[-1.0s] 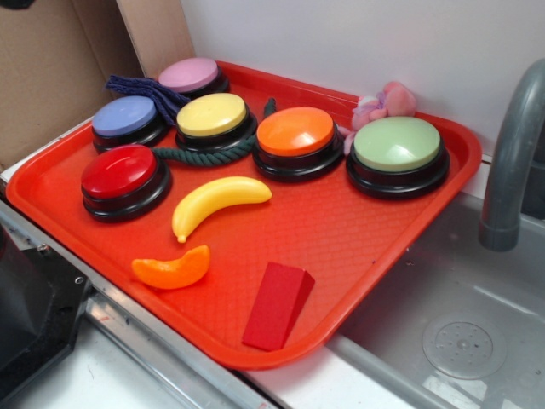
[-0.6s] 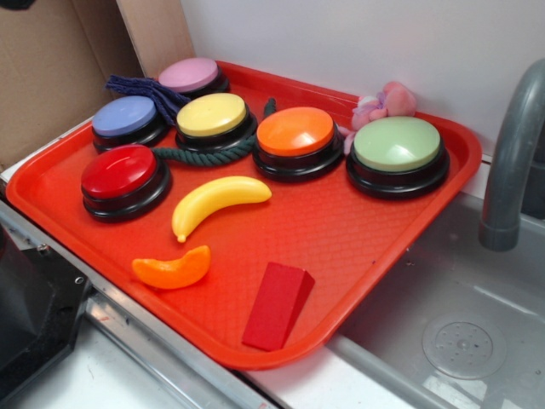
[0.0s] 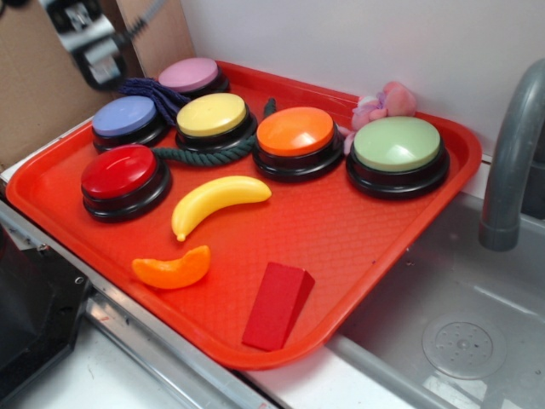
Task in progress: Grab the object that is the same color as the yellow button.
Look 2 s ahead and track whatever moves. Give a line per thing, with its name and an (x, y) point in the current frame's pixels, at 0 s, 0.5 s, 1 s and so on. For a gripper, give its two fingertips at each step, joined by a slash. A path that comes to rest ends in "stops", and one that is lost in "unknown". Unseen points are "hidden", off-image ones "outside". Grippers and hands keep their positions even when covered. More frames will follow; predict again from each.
yellow toy banana: (214, 199) (214, 199) (214, 199) (213, 198) (201, 172)
robot's right gripper: (93, 42)/(117, 71) (164, 124)/(192, 161) (200, 172)/(224, 211) (211, 190)/(231, 220) (200, 176)/(220, 198)

